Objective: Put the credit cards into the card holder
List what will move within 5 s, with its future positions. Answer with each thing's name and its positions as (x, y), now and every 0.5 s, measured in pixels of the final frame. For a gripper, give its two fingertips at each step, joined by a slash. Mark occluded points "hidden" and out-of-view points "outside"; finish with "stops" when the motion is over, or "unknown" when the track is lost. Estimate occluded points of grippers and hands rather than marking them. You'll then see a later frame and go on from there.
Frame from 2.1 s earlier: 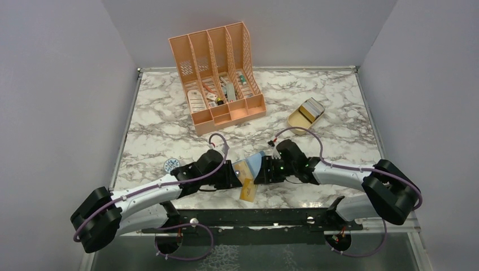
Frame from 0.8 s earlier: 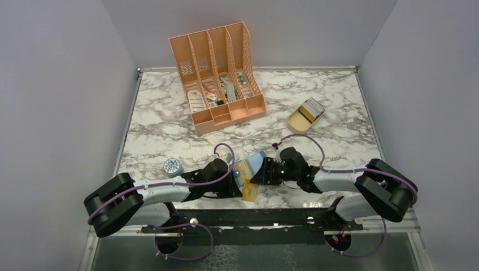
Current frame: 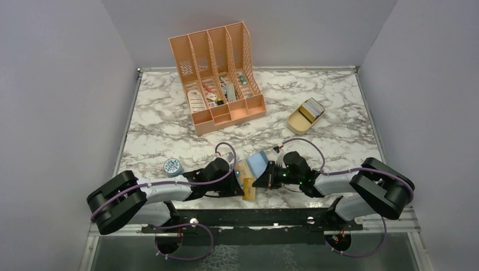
gold credit card: (249, 189) (252, 186) (253, 188) (249, 183) (243, 170) (243, 171) (244, 172) stops
robot's left gripper: (243, 193)/(244, 193) (243, 180)/(248, 179) (248, 182)/(248, 182) (243, 179)/(243, 179) (238, 164)/(238, 164) (241, 165)/(241, 165) (242, 167)/(242, 167) stops
robot's right gripper: (253, 184)/(253, 185) (256, 181)/(257, 181) (257, 183)/(257, 183) (257, 171)/(264, 169) (255, 160)/(265, 158) (260, 168)/(265, 167) (261, 172)/(266, 171) (260, 172)/(266, 172) (260, 172)/(266, 172) (261, 172)/(266, 172) (264, 175)/(270, 174)

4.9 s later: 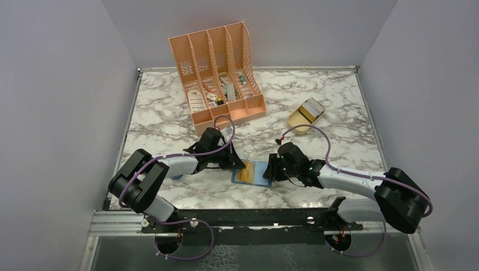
gold credit card: (247, 171) (248, 171) (248, 171) (249, 171) (250, 171) (250, 172) (251, 173) (252, 173) (254, 173) (258, 174) (260, 174)
robot's left gripper: (245, 166)/(245, 166) (245, 165)/(245, 165) (247, 165)/(247, 165) (247, 166)/(247, 166) (248, 165)/(248, 165) (248, 166)/(248, 166) (248, 166)/(251, 166) (243, 164)/(250, 163) (248, 168)/(255, 167) (255, 174)/(262, 172) (255, 174)/(262, 172)

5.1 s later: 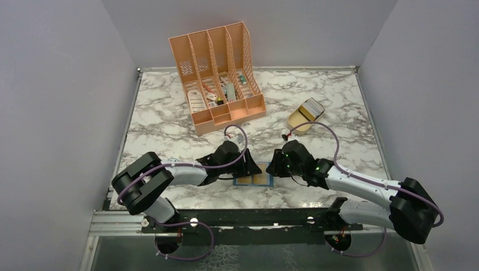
gold credit card: (260, 174) (260, 174) (261, 175) (262, 175) (263, 175) (263, 175) (263, 175) (263, 175) (257, 175) (250, 175) (249, 175)
robot's left gripper: (254, 173)/(261, 171) (237, 165)/(246, 163) (234, 168)/(241, 167) (236, 170)/(241, 169) (245, 166)/(250, 164) (252, 170)/(252, 170) (255, 171)/(255, 171) (256, 171)/(256, 171) (248, 167)/(249, 167) (229, 155)/(236, 153) (226, 155)/(239, 156)
robot's right gripper: (267, 169)/(272, 169) (259, 171)/(268, 171) (254, 171)/(263, 171) (251, 171)/(259, 171) (259, 170)/(268, 170) (260, 171)/(270, 171) (259, 170)/(269, 171) (257, 170)/(266, 170) (250, 171)/(258, 171) (243, 162)/(251, 160) (268, 117)/(279, 114)

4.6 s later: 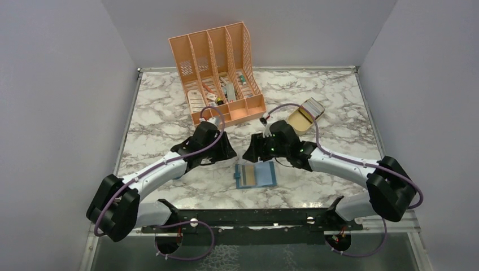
robot's left gripper: (228, 155)/(236, 154) (225, 156)/(240, 157) (225, 158)/(241, 161) stops
robot's right gripper: (244, 156)/(253, 154) (273, 114)/(285, 111) (300, 111)/(310, 106) (306, 110)/(314, 106) (308, 108)/(312, 106) (309, 105)/(310, 105) (304, 108)/(312, 104) (307, 110)/(314, 107) (309, 109)/(314, 107) stops

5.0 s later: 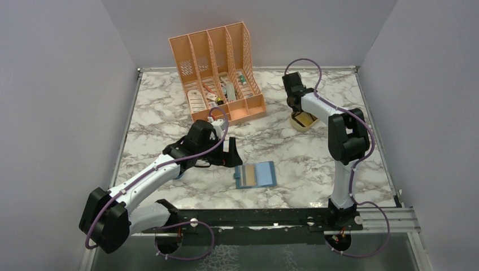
gold card with black stripe: (303, 120) (304, 119) (297, 125) (277, 144) (262, 164) (259, 172) stops
robot's left gripper: (226, 159)/(242, 162) (227, 159)/(242, 162) (229, 161)/(241, 163) (237, 169)/(241, 169) (239, 172)/(242, 171) stops
robot's right gripper: (311, 107)/(313, 106) (308, 110)/(309, 109) (305, 115)/(306, 115) (277, 139)/(277, 139) (266, 163)/(266, 163) (262, 167)/(263, 167) stops

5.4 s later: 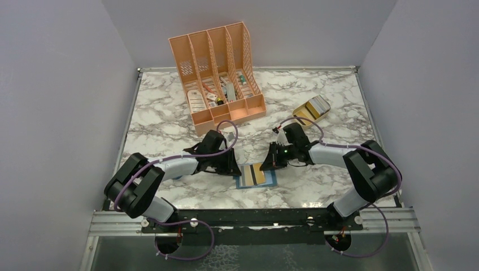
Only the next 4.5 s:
robot's left gripper: (239, 174)/(241, 174) (241, 176)/(244, 176) (242, 175)/(245, 175) (242, 175)/(245, 175) (241, 174)/(244, 173) (233, 158)/(246, 159) (228, 157)/(242, 162) (225, 155)/(240, 160) stops
robot's right gripper: (261, 169)/(261, 169) (258, 169)/(259, 169) (255, 167)/(260, 167) (253, 171)/(258, 171) (252, 172)/(256, 171) (264, 131)/(273, 129) (304, 106)/(315, 103) (311, 107)/(321, 103) stops

